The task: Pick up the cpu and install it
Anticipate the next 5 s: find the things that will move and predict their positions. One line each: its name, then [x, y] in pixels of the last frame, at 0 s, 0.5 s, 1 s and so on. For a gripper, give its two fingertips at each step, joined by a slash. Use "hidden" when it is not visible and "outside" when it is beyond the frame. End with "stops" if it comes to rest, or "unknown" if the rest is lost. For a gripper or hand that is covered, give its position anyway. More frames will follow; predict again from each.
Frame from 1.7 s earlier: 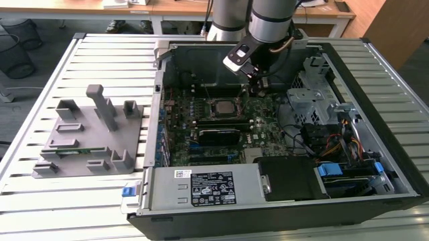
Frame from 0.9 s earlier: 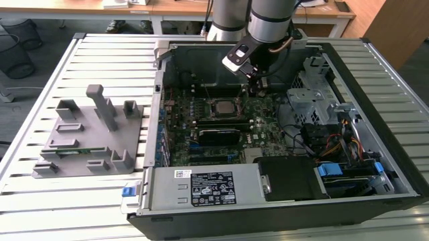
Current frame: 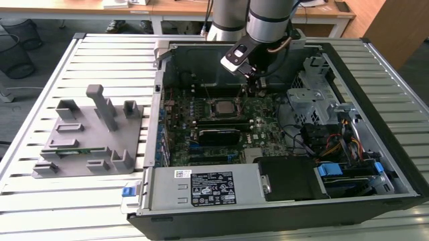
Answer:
metal CPU socket load plate: [242, 98] [242, 98] [241, 98] [241, 98] [240, 98] [240, 98] [239, 98] [239, 98] [239, 98] [235, 100] [230, 103]

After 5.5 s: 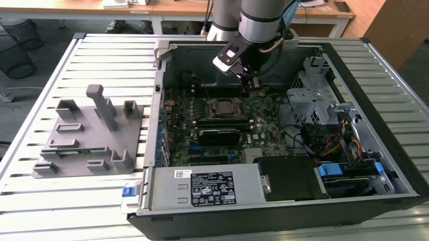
gripper: [244, 99]/[244, 99] [243, 99]/[243, 99] [242, 100]/[242, 99] [241, 100]/[241, 100] [240, 100]/[240, 100] [239, 100]/[239, 100] [237, 100]/[237, 100] [233, 101]/[233, 101] [232, 102]/[232, 102] stops

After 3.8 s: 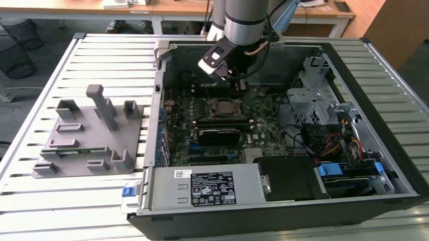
gripper: [233, 101]/[233, 101] [231, 102]/[231, 102] [230, 103]/[230, 103] [229, 103]/[229, 103] [229, 104]/[229, 103] [229, 104]/[229, 104] [229, 104]/[228, 104] [228, 104]/[228, 104] [228, 105]/[227, 105] [227, 105]/[226, 105] [224, 107]/[224, 106]

